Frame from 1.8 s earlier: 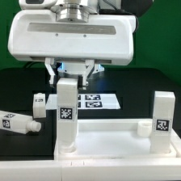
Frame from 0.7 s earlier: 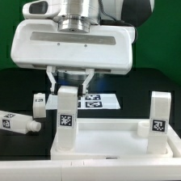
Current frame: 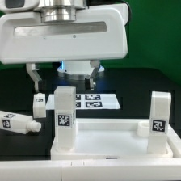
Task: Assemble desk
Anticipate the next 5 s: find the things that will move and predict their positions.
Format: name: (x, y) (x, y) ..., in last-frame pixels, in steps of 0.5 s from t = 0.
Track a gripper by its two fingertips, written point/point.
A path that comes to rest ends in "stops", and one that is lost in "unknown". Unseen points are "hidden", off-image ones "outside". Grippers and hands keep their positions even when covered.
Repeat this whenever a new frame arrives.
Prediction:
white desk leg: (65, 119) (65, 119) (71, 120) (75, 121) (73, 122) (71, 122) (71, 122) (71, 122) (70, 122) (68, 123) (68, 123)
white desk leg: (159, 123) (159, 123) (165, 122) (165, 122) (165, 122) (165, 122) (165, 122) (165, 122) (165, 123) stops
white desk top: (111, 141) (111, 141) (115, 141) (115, 141) (115, 141) (115, 141) (115, 141) (115, 141) (114, 142) stops
gripper: (44, 92)/(84, 90) (51, 102)/(90, 101) (61, 103)/(78, 103) (66, 102)/(76, 106) (72, 102)/(74, 108) (62, 105)/(87, 112) (57, 106)/(96, 106) (65, 106)/(82, 106) (68, 104)/(73, 108) (69, 103)/(80, 108) (58, 99)/(93, 99)

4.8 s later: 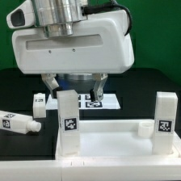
white desk leg: (69, 123) (66, 123) (64, 123) (65, 123) (67, 123) (69, 123) (69, 123) (70, 123) (66, 122) (65, 122) (68, 123)
white desk leg: (165, 123) (163, 123) (161, 124) (163, 122) (164, 119) (164, 123) (165, 123) (166, 123) (164, 119) (162, 119) (163, 123)
gripper: (61, 98)/(92, 100) (48, 101)/(87, 97) (49, 103)/(72, 99) (59, 101)/(73, 102) (60, 100)/(67, 103) (56, 101)/(91, 102) (47, 106)/(86, 99) (58, 104)/(76, 102) (58, 101)/(69, 102) (61, 99)/(66, 103) (71, 100)/(65, 104)

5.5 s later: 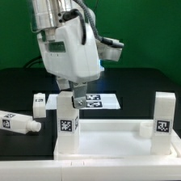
gripper: (68, 100)/(77, 106) (56, 101)/(85, 104) (59, 106)/(79, 108) (66, 105)/(72, 109) (73, 105)/(70, 110) (73, 106)/(65, 111) (93, 83)/(81, 91) (96, 84)/(85, 92) (116, 81)/(115, 89) (114, 87)/(113, 95) (107, 100)/(106, 108)

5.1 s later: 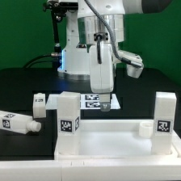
white desk leg: (68, 123) (68, 123) (68, 122) (70, 121) (74, 120) (96, 120) (129, 118) (153, 94) (155, 86) (152, 77) (137, 75)
white desk leg: (164, 123) (163, 123) (163, 123) (160, 119) (157, 112) (153, 105) (149, 96) (126, 76) (110, 71) (84, 68) (59, 72)
white desk top: (113, 142) (113, 142) (113, 141) (111, 138) (108, 134) (107, 131) (108, 127) (113, 113) (110, 107) (104, 103) (94, 108)
gripper: (107, 100)/(106, 109) (109, 111)/(108, 123) (108, 120)/(109, 133) (109, 126)/(109, 127) (100, 121)/(101, 121) (84, 122)/(85, 123) (78, 116)/(80, 116) (81, 112)/(84, 112) (74, 108)/(76, 107) (88, 109)/(89, 108) (87, 117)/(88, 115)

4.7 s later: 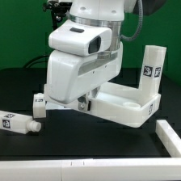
white desk leg: (151, 74) (127, 76) (135, 88) (139, 95) hidden hidden hidden (149, 107) stops
white desk leg: (73, 68) (49, 74) (57, 86) (63, 95) (68, 100) (72, 104) (72, 108) stops
white desk top: (102, 102) (89, 111) (97, 123) (104, 131) (110, 135) (115, 139) (115, 142) stops
gripper: (84, 109)/(86, 108) (89, 126)/(89, 124) (93, 132)/(93, 131) (101, 146)/(101, 144) (104, 151)/(104, 149) (120, 155)/(119, 153) (119, 160)/(117, 153) (113, 132)/(112, 119) (95, 121)/(110, 110) (43, 77)/(74, 74) (31, 74)/(69, 72)

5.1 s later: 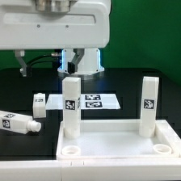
white desk leg: (39, 105) (39, 105) (39, 105) (39, 105) (39, 105) (41, 105) (43, 106) (44, 106) stops
gripper: (29, 75)/(66, 72) (17, 71)/(52, 69) (14, 76)/(46, 73) (17, 86)/(46, 82) (20, 105)/(47, 104) (30, 110)/(51, 109) (33, 109)/(45, 110) (35, 109)/(45, 111) (30, 104)/(47, 107) (30, 100)/(51, 103) (34, 101)/(55, 102)

